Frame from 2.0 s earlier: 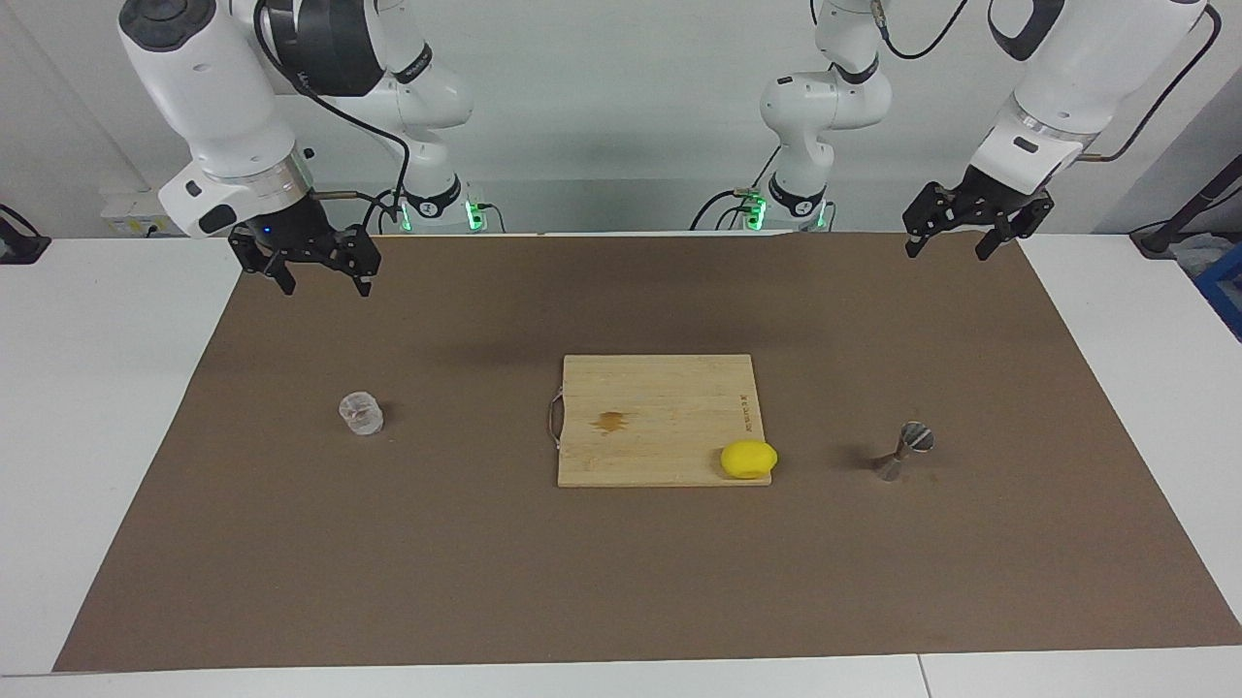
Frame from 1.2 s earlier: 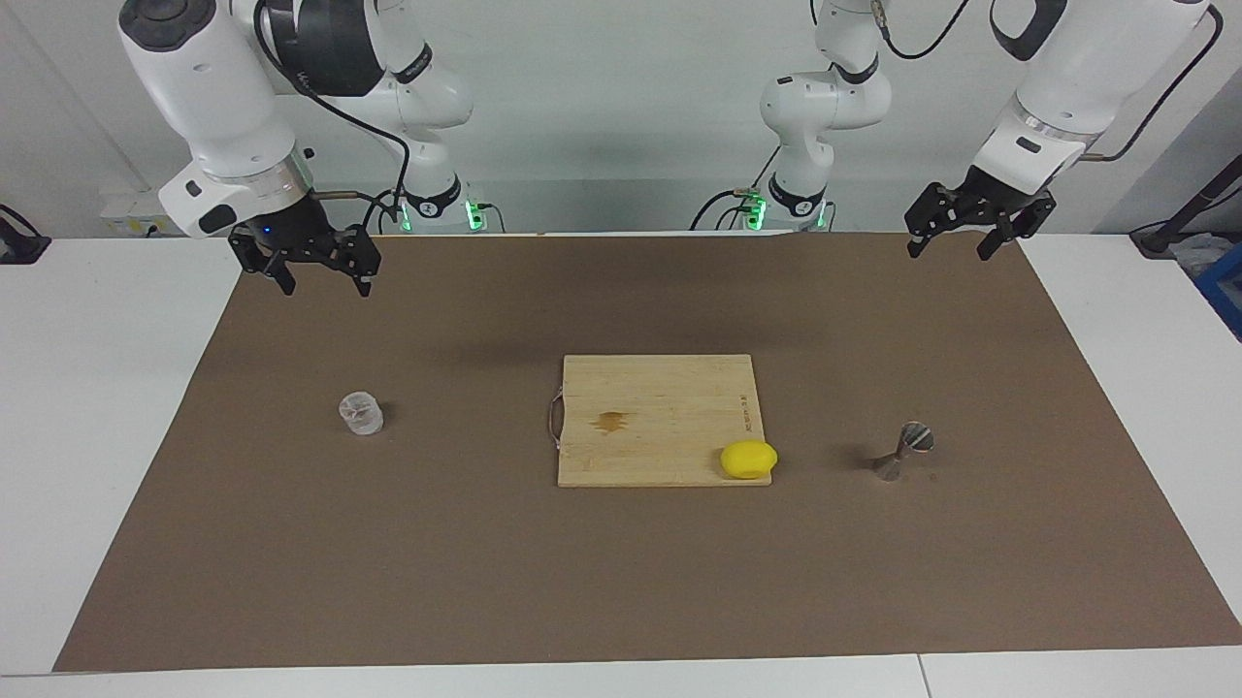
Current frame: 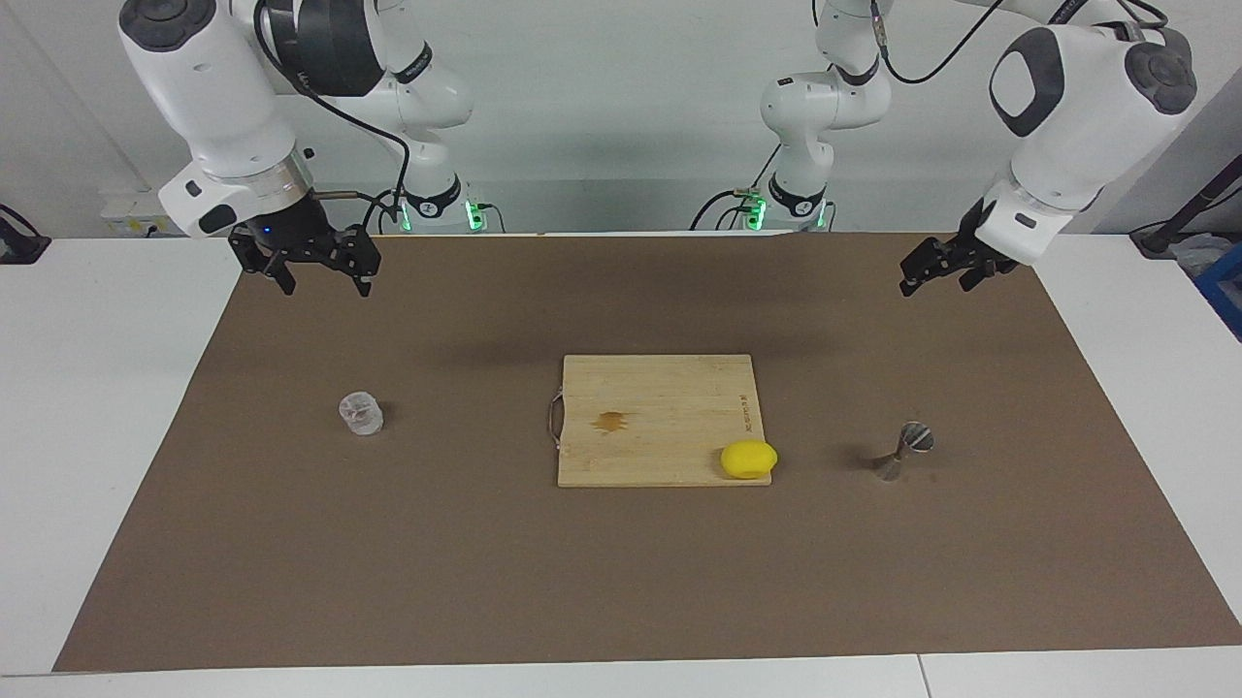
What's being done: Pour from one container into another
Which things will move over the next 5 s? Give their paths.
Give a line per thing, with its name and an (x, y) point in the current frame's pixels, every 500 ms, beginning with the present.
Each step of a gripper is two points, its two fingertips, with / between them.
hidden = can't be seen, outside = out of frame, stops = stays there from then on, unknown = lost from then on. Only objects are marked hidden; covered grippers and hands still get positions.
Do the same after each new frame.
metal jigger: (904, 450) (904, 450) (904, 450) (904, 450) (904, 450) (904, 450) (904, 450) (905, 451) (907, 455) (912, 459) (776, 430)
robot's left gripper: (908, 289)/(964, 284) (937, 355)/(937, 317) (973, 399)/(927, 355) (955, 426)/(909, 383) (968, 443)/(918, 402) (954, 456)/(904, 414) (953, 465)/(904, 425) (947, 465)/(906, 432) (940, 463)/(912, 440) (936, 465)/(906, 440) (794, 433)/(773, 404)

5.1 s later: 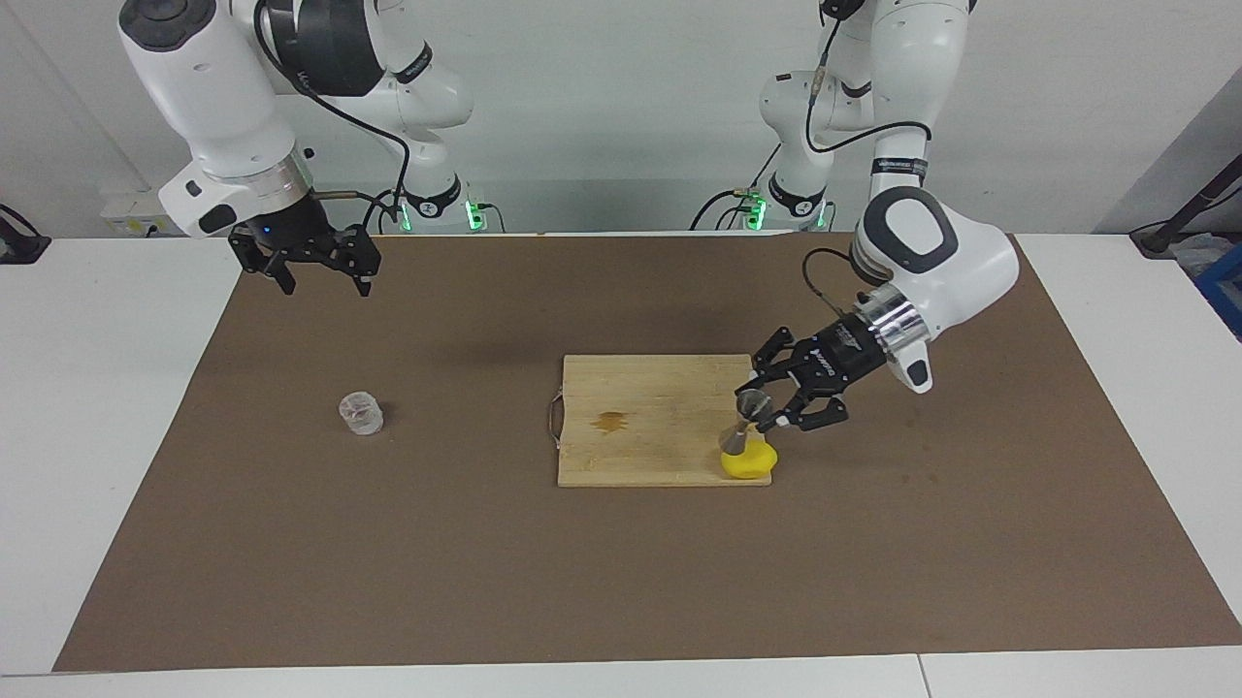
metal jigger: (745, 423) (660, 415) (633, 425) (613, 425) stops
robot's left gripper: (762, 429)/(743, 400) (657, 423)/(638, 396) (635, 436)/(618, 412) (618, 432)/(602, 408) (615, 434)/(599, 410) (629, 440)/(600, 397) (618, 416)/(591, 372) (703, 406)/(690, 363) (867, 426)/(852, 386) (922, 380)/(941, 346) (913, 343)/(967, 330)
robot's right gripper: (293, 288)/(363, 290) (293, 288)/(363, 290) (293, 288)/(363, 290) (293, 288)/(363, 290) (293, 288)/(363, 290) (293, 288)/(363, 290) (293, 288)/(363, 290) (293, 292)/(359, 298) (371, 299)/(416, 323) (470, 320)/(495, 357) (394, 328)/(405, 375)

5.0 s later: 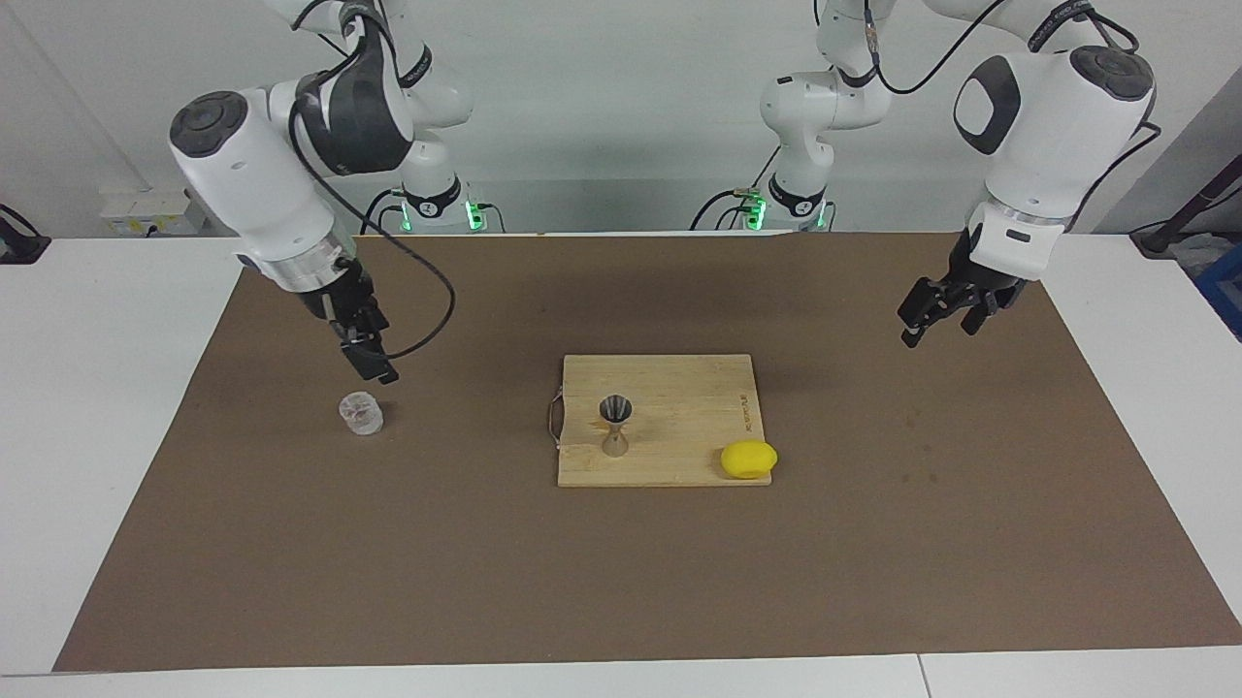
small clear glass: (361, 413) (361, 413) (361, 413) (361, 413) (362, 412) (365, 410) (368, 408) (376, 403) (438, 393) (529, 392) (557, 398)
robot's left gripper: (913, 341)/(968, 329) (899, 277)/(962, 275) (901, 265)/(964, 265) (908, 255)/(974, 256) stops
robot's right gripper: (388, 329)/(398, 377) (319, 344)/(316, 393) (321, 375)/(319, 421) (338, 398)/(336, 443) (356, 394)/(353, 439) (367, 400)/(363, 434) (375, 400)/(373, 425) (403, 387)/(403, 412) (470, 383)/(467, 411) (531, 386)/(528, 416) (556, 394)/(556, 422)

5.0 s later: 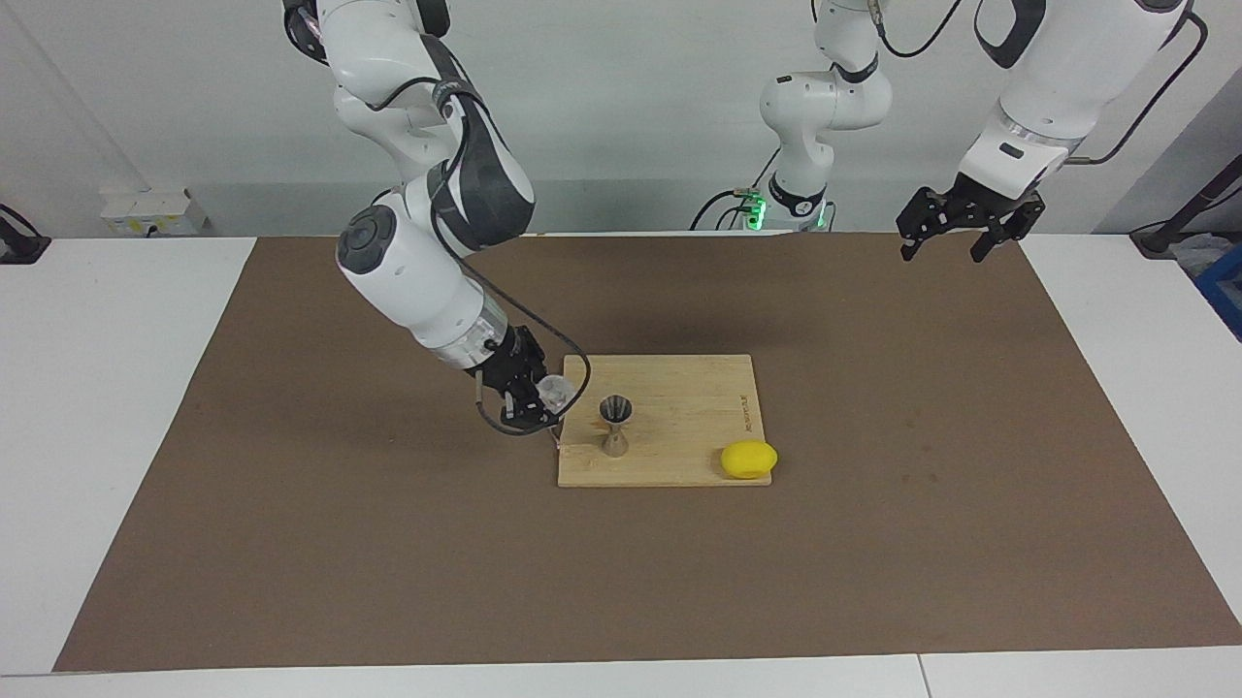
small clear glass: (557, 397) (565, 400) (575, 403) (579, 404) (581, 405) (585, 405) (581, 405) (578, 405) (568, 406) (496, 412) (403, 416)
robot's right gripper: (555, 393)/(555, 422) (570, 395)/(573, 423) (572, 397)/(580, 423) (576, 395)/(586, 420) (575, 398)/(586, 422) (576, 397)/(589, 420) (575, 397)/(588, 420) (575, 396)/(587, 420) (563, 401)/(569, 428) (498, 407)/(499, 437) (404, 408)/(400, 436)

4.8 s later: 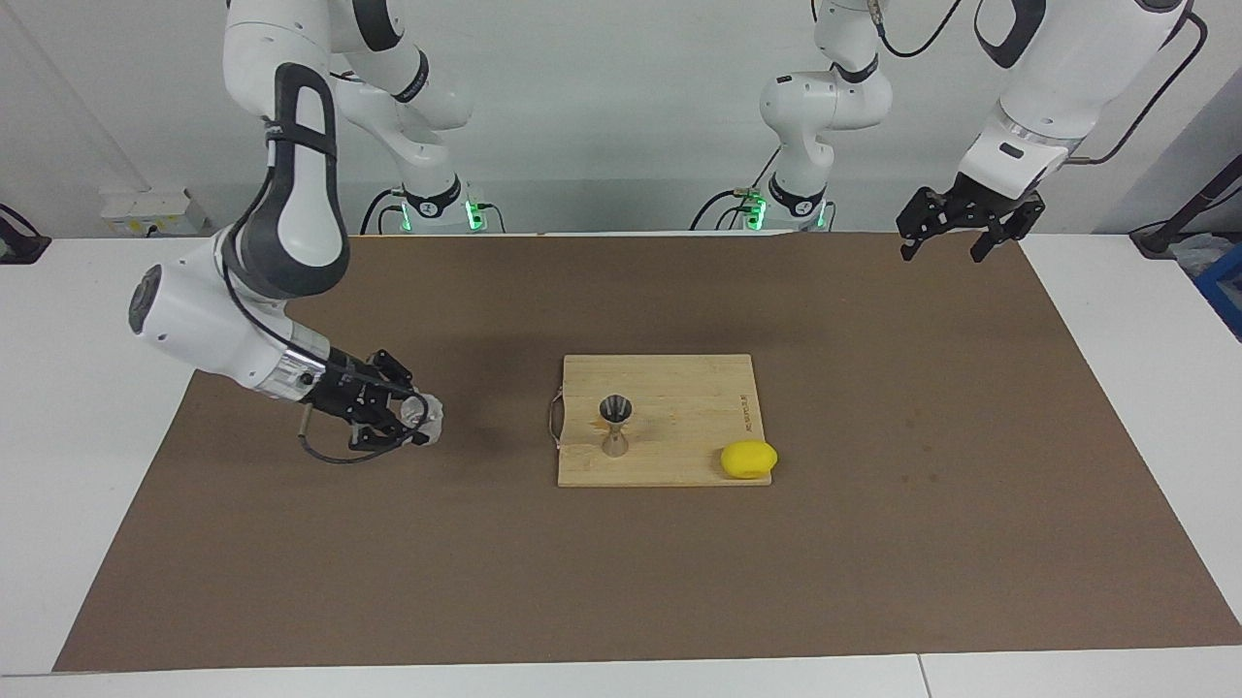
small clear glass: (421, 419) (383, 413) (356, 419) stops
robot's right gripper: (442, 410)/(439, 439) (378, 407)/(376, 432) (362, 411)/(361, 435) (349, 406)/(345, 448) (304, 375)/(307, 416) (329, 359)/(369, 388) (365, 336)/(419, 355) (350, 304)/(414, 319) (343, 277)/(410, 288) (347, 277)/(414, 286) (324, 282)/(393, 285)

